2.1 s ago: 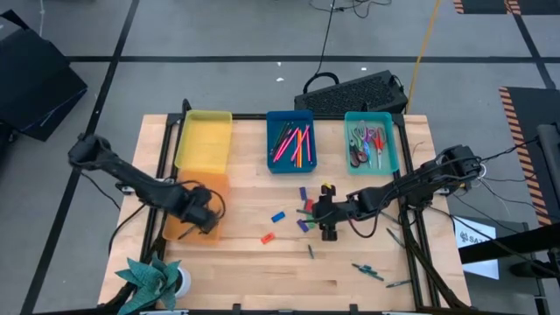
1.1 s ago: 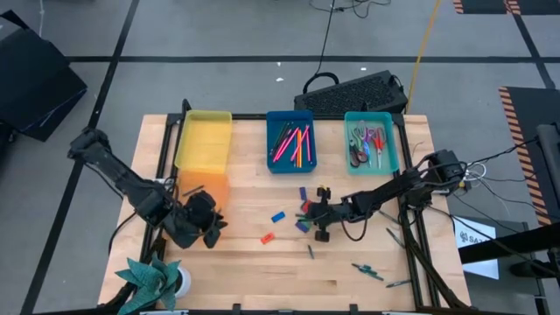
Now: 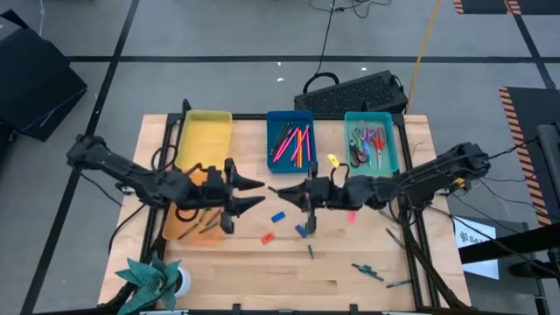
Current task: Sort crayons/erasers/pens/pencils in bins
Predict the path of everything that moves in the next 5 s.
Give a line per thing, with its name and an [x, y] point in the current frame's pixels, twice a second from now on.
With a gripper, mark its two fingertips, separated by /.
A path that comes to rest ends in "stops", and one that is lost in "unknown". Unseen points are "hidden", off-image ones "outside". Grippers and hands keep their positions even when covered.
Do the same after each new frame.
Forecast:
dark green pen: [277, 192] [276, 183] [275, 173] [200, 203] [195, 216] stops
robot's left gripper: [266, 186]/[266, 199] [277, 169]/[278, 179] [279, 170]/[279, 172] [219, 196]/[220, 197] [195, 209]/[197, 211] [189, 213]/[195, 217] [190, 213]/[201, 221] [191, 213]/[201, 219] [190, 213]/[201, 220] [191, 213]/[201, 219] [215, 202]/[219, 214]
robot's right gripper: [279, 195]/[279, 193] [276, 183]/[276, 182] [276, 178]/[277, 175] [300, 193]/[298, 183] [308, 203]/[304, 197] [302, 203]/[299, 199] [307, 206]/[304, 204] [304, 206]/[302, 203] [304, 207]/[302, 205] [305, 207]/[303, 204] [304, 209]/[304, 209]

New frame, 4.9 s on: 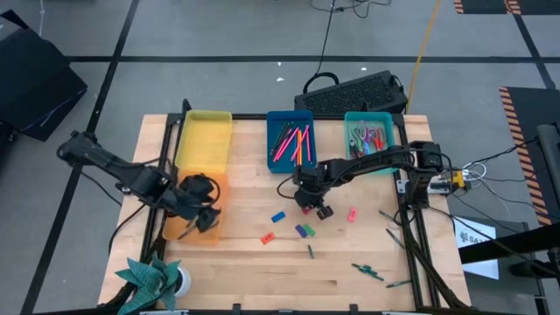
robot's left gripper: [214, 201]/[220, 212] [232, 197]/[237, 208] [257, 200]/[263, 207] [256, 209]/[263, 216] [255, 209]/[263, 214] [258, 203]/[267, 208] [275, 198]/[282, 201] [279, 192]/[286, 193] [282, 189]/[284, 189] stops
robot's right gripper: [306, 208]/[305, 208] [292, 203]/[292, 203] [296, 202]/[296, 202] [303, 210]/[301, 204] [304, 210]/[303, 209] [298, 206]/[298, 205] [283, 196]/[283, 195] [283, 193]/[283, 192] stops

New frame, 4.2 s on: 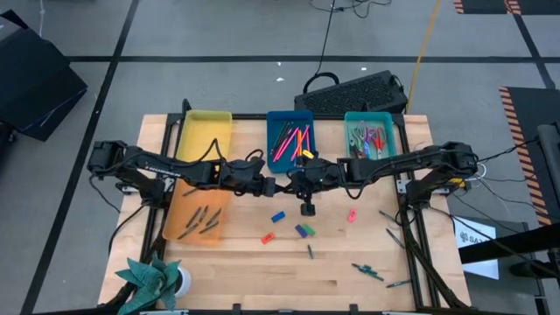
dark green pen: [283, 190] [283, 190] [277, 190] [245, 198] [215, 207] [218, 205] [218, 205] [218, 205] [218, 205] hidden hidden
dark green pen: [362, 268] [362, 268] [362, 268] [362, 268] [362, 268] hidden [362, 268] [361, 268] [345, 258] [317, 235] [290, 208]
dark green pen: [373, 275] [373, 275] [373, 275] [373, 275] [373, 275] [373, 275] [373, 275] [372, 276] [359, 287] [351, 292] [350, 293]
robot's left gripper: [283, 190]/[283, 190] [281, 188]/[286, 190] [282, 189]/[283, 189] [240, 204]/[241, 204] [197, 201]/[198, 202] [191, 197]/[197, 203] [187, 197]/[195, 207] [187, 198]/[195, 207] [189, 198]/[197, 207] [226, 207]/[231, 219] [263, 206]/[262, 223]
robot's right gripper: [283, 191]/[283, 190] [283, 190]/[283, 189] [283, 190]/[283, 187] [309, 205]/[308, 194] [333, 245]/[332, 233] [356, 276]/[361, 266] [356, 267]/[361, 260] [355, 258]/[356, 256] [355, 248]/[356, 246] [313, 220]/[314, 219] [284, 204]/[285, 202]

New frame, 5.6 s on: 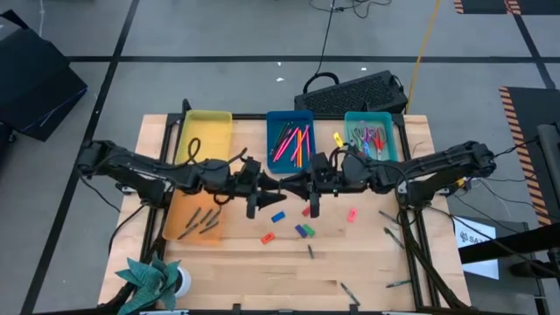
dark green pen: [279, 187] [280, 172] [279, 172] [279, 171] [265, 167] [232, 188] [205, 213] [201, 217] stops
robot's left gripper: [287, 188]/[286, 198] [287, 178]/[287, 179] [286, 181]/[286, 181] [283, 170]/[283, 171] [281, 179]/[281, 180] [227, 196]/[228, 197] [202, 217]/[203, 217] [190, 210]/[196, 211] [223, 193]/[231, 199] [231, 195]/[238, 202] [220, 188]/[224, 200]
robot's right gripper: [280, 183]/[280, 182] [279, 169]/[280, 166] [279, 170]/[279, 166] [279, 170]/[279, 166] [279, 170]/[279, 166] [279, 170]/[279, 166] [279, 170]/[279, 166] [279, 170]/[279, 166] [279, 170]/[279, 166] [280, 165]/[280, 161] [269, 226]/[270, 221]

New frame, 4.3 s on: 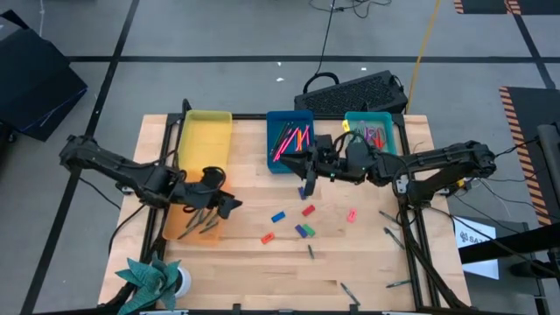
dark green pen: [311, 252] hidden hidden hidden hidden hidden hidden hidden hidden hidden [271, 206]
robot's left gripper: [235, 197]/[242, 203] [224, 189]/[229, 200] [220, 188]/[223, 200] [220, 187]/[223, 199] [220, 188]/[223, 200] [221, 182]/[224, 194] [222, 177]/[227, 189] [222, 179]/[226, 192] [242, 190]/[242, 203] [267, 204]/[268, 218] [275, 204]/[274, 214]
robot's right gripper: [280, 159]/[280, 156] [273, 193]/[274, 189] [285, 257]/[285, 253] [303, 253]/[304, 252] [305, 249]/[312, 247] [312, 250]/[315, 249] [327, 241]/[329, 240] [334, 241]/[337, 240] [328, 226]/[329, 226] [274, 205]/[274, 204] [270, 205]/[270, 204]

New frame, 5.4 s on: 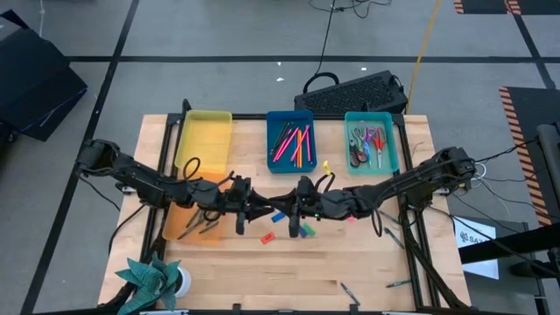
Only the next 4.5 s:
dark green pen: [350, 293] [350, 293] [350, 293] [350, 293] hidden hidden hidden hidden hidden [267, 207]
dark green pen: [270, 203] [273, 202] hidden hidden hidden hidden hidden hidden [197, 220] [197, 220]
robot's left gripper: [275, 205]/[274, 211] [277, 205]/[277, 206] [258, 218]/[258, 219] [197, 224]/[197, 225] [189, 216]/[195, 226] [192, 210]/[199, 224] [196, 210]/[204, 223] [229, 204]/[231, 219] [256, 196]/[254, 214] [272, 201]/[268, 218]
robot's right gripper: [269, 201]/[269, 200] [268, 196]/[269, 195] [273, 212]/[275, 203] [310, 262]/[311, 253] [340, 303]/[344, 296] [342, 292]/[349, 289] [347, 285]/[348, 284] [330, 259]/[331, 258] [277, 207]/[278, 206] [264, 203]/[265, 201]

